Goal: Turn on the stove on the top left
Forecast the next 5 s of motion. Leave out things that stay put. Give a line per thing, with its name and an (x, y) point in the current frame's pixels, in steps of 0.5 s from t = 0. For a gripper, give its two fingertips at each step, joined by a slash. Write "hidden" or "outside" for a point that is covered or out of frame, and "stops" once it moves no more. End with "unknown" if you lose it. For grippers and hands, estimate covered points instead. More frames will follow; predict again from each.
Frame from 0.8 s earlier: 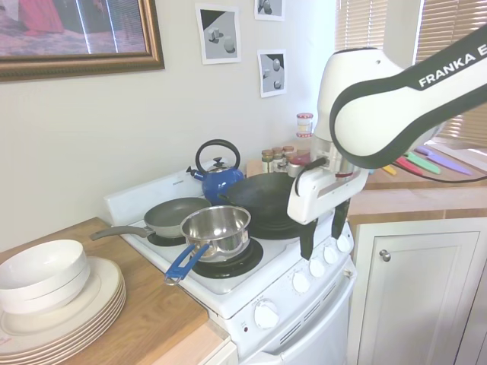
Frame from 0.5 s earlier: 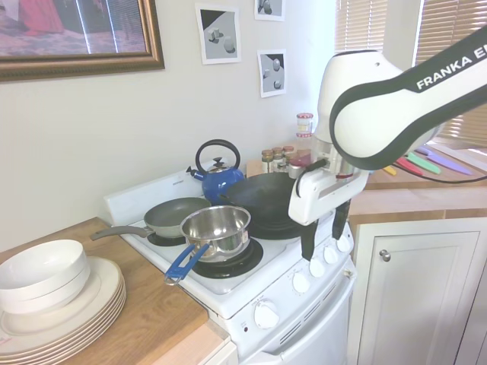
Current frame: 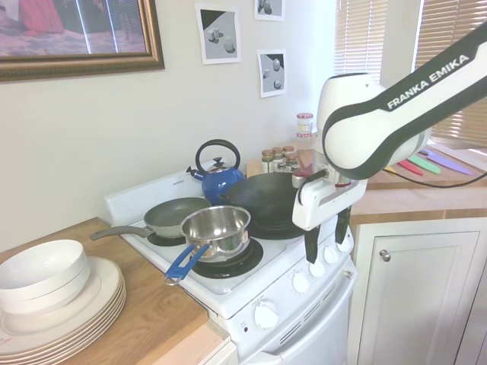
gripper: (337, 242)/(315, 258) (330, 242)/(312, 255) (328, 251)/(318, 258) (324, 258)/(322, 259) (322, 259)/(322, 259) (322, 257)/(322, 257) (319, 259)/(319, 259) (318, 253)/(318, 253) (319, 256)/(319, 256) stops

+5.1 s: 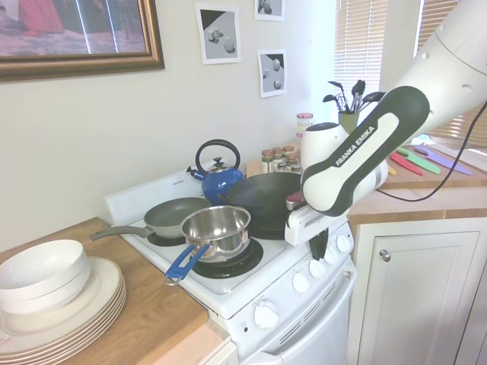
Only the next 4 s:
gripper: (318, 259)/(318, 259) (319, 262)/(319, 262) (314, 265)/(314, 265) (317, 270)/(317, 270) (319, 271)/(319, 271) (319, 272)/(319, 272) (318, 254)/(318, 254) (326, 244)/(326, 244) (333, 246)/(327, 250)

